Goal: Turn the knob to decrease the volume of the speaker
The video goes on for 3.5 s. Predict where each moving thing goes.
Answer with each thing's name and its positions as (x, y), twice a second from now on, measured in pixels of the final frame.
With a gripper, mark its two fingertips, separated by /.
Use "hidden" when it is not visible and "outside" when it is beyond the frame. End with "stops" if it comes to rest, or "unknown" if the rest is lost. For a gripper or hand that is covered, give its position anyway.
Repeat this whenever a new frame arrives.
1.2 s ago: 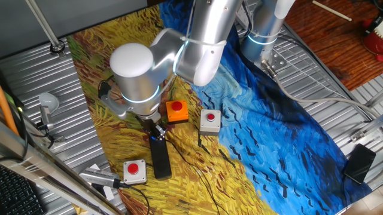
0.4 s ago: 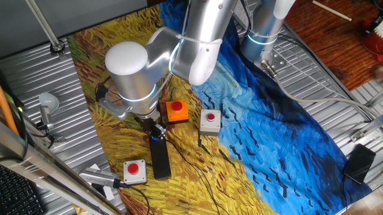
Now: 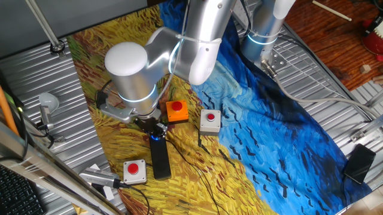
gripper: (158, 137)/(152, 135) (159, 136)/(152, 135) (159, 136)/(152, 136) (163, 137)/(148, 134) (162, 137)/(148, 132) (160, 138)/(149, 128) (158, 133)/(150, 122) (156, 131)/(150, 124)

